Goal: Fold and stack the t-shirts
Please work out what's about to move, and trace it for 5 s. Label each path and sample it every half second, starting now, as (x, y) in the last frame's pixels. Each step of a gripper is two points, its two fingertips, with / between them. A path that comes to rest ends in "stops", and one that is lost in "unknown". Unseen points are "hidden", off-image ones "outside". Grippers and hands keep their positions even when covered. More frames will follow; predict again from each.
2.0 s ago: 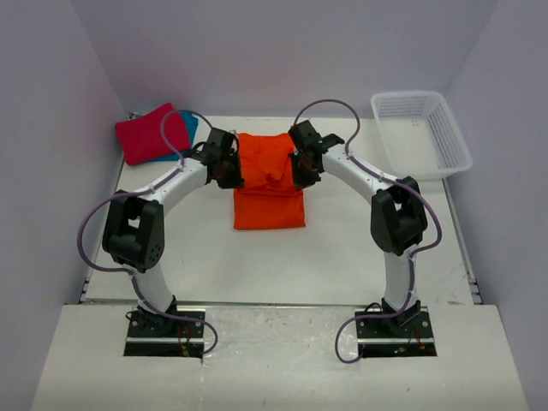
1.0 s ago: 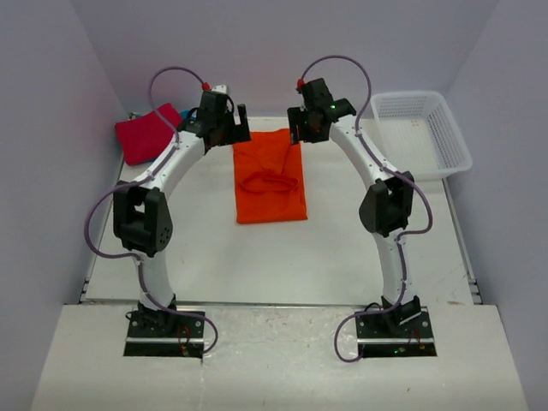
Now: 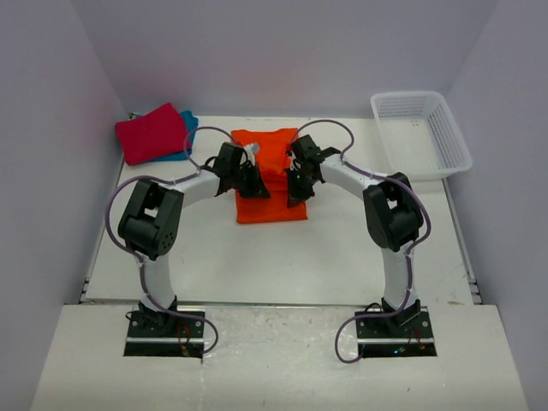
orange t-shirt: (270, 176) (270, 176) (270, 176) (270, 176) (270, 176) (270, 175) (270, 173) (270, 173) (267, 179) (261, 192) (258, 204)
robot's left gripper: (270, 196)/(270, 196) (276, 192)/(276, 192) (281, 161)/(281, 161) (247, 145)/(247, 145) (265, 181)/(265, 181) (267, 190)/(267, 190) (242, 154)/(242, 154) (238, 171)/(238, 171) (262, 196)/(262, 196) (256, 210)/(256, 210) (250, 241)/(250, 241)
robot's right gripper: (288, 206)/(288, 206) (287, 208)/(287, 208) (288, 208)/(288, 208) (289, 208)/(289, 208) (287, 203)/(287, 203) (288, 206)/(288, 206) (288, 208)/(288, 208) (288, 208)/(288, 208) (288, 208)/(288, 208) (292, 216)/(292, 216) (290, 243)/(290, 243)

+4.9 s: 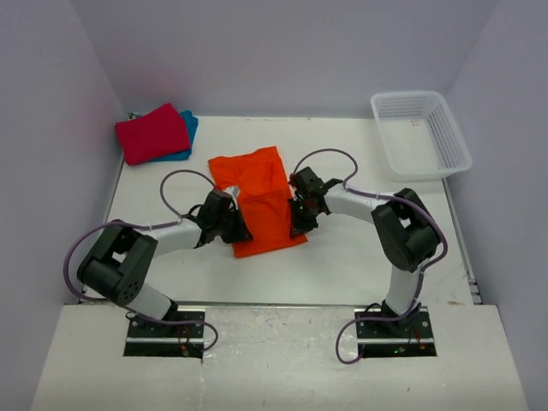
orange t-shirt: (257, 201) (262, 215) (262, 218) (262, 218) (263, 218) stops
robot's left gripper: (251, 237)/(251, 237) (248, 251)/(248, 251) (247, 249)/(247, 249) (272, 240)/(272, 240) (287, 261)/(287, 261) (292, 261)/(292, 261) (295, 262)/(295, 262) (295, 262)/(295, 262) (293, 263)/(293, 263) (300, 238)/(300, 238) (241, 218)/(242, 218)
robot's right gripper: (292, 237)/(292, 237) (292, 263)/(292, 263) (287, 229)/(287, 229) (292, 217)/(298, 216) (290, 217)/(294, 216) (293, 213)/(293, 213) (300, 211)/(300, 211) (299, 213)/(299, 213) (297, 209)/(302, 208) (308, 184)/(320, 183) (313, 248)/(323, 249)

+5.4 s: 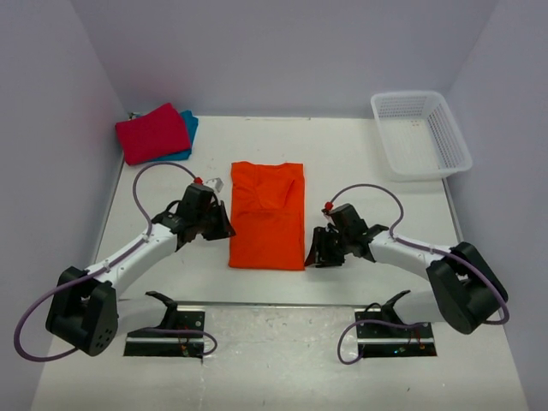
orange t-shirt: (267, 217) (267, 217) (266, 218) (266, 217) (267, 217) (267, 218) (264, 223) (265, 232) (264, 244) (266, 238) (267, 226)
robot's left gripper: (233, 233)/(235, 233) (231, 232)/(233, 232) (229, 237)/(231, 237) (220, 257)/(236, 253) (222, 264)/(236, 260) (229, 261)/(236, 259) (234, 267)/(234, 267) (229, 270)/(229, 270) (224, 271)/(224, 271) (226, 252)/(226, 252) (234, 219)/(234, 219)
robot's right gripper: (305, 263)/(315, 265) (294, 265)/(302, 266) (297, 269)/(297, 269) (296, 268)/(296, 268) (297, 268)/(297, 268) (299, 267)/(299, 267) (299, 270)/(299, 270) (305, 279)/(305, 279) (305, 291)/(305, 291) (311, 252)/(311, 252) (308, 225)/(308, 225)

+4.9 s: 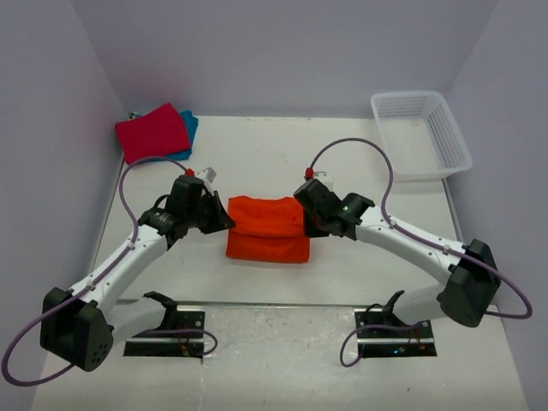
orange t-shirt: (268, 229) (266, 211) (266, 194) (265, 202) (264, 220) (262, 235) (266, 229) (256, 214) (253, 205) stops
robot's left gripper: (234, 224)/(234, 224) (235, 201)/(235, 201) (237, 184)/(237, 184) (235, 196)/(235, 196) (225, 227)/(225, 227) (221, 235)/(221, 235) (230, 209)/(230, 209) (222, 191)/(223, 191) (191, 174)/(217, 166) (247, 175)/(247, 175) (266, 185)/(266, 185)
robot's right gripper: (309, 230)/(309, 230) (302, 198)/(302, 198) (303, 192)/(303, 192) (309, 209)/(309, 209) (310, 236)/(310, 236) (311, 245)/(311, 245) (306, 208)/(306, 208) (290, 182)/(290, 182) (283, 170)/(299, 167) (280, 184)/(280, 184) (262, 212)/(262, 212)

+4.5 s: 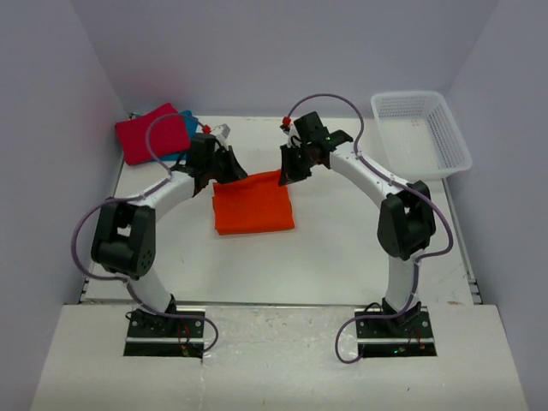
orange t-shirt: (253, 205) (253, 209) (253, 213) (254, 221) (256, 226) stops
robot's left gripper: (247, 175)/(247, 175) (266, 185)/(266, 185) (254, 186)/(254, 186) (252, 175)/(252, 175) (255, 206)/(255, 206) (245, 240)/(245, 240) (235, 253)/(235, 253) (232, 247)/(232, 247) (235, 222)/(235, 222) (236, 229)/(236, 229) (231, 224)/(231, 224)
robot's right gripper: (279, 184)/(279, 184) (262, 212)/(262, 212) (269, 223)/(269, 223) (270, 239)/(270, 239) (267, 200)/(267, 200) (279, 214)/(279, 214) (282, 215)/(282, 215) (283, 216)/(283, 216) (286, 201)/(286, 201) (296, 251)/(296, 251) (299, 236)/(299, 236)

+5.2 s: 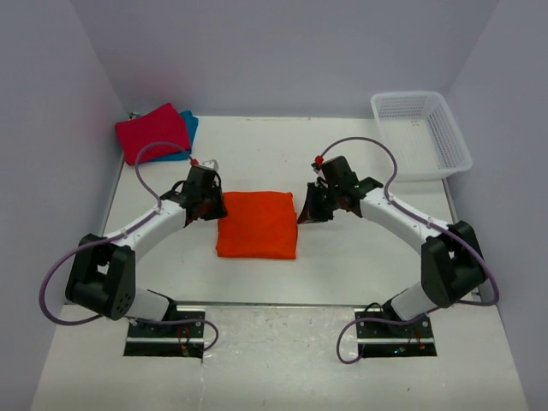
orange t-shirt: (258, 225) (258, 225) (258, 225) (265, 224) (273, 223) stops
robot's left gripper: (224, 214)/(227, 213) (203, 218)/(227, 213) (200, 222)/(223, 216) (201, 225)/(224, 218) (209, 233)/(231, 227) (227, 226)/(245, 220) (237, 222)/(253, 217) (229, 228)/(247, 222) (238, 228)/(254, 222) (251, 228)/(260, 224) (257, 227)/(257, 227)
robot's right gripper: (298, 222)/(298, 222) (297, 226)/(297, 226) (267, 219)/(267, 219) (269, 232)/(269, 232) (285, 226)/(285, 226) stops

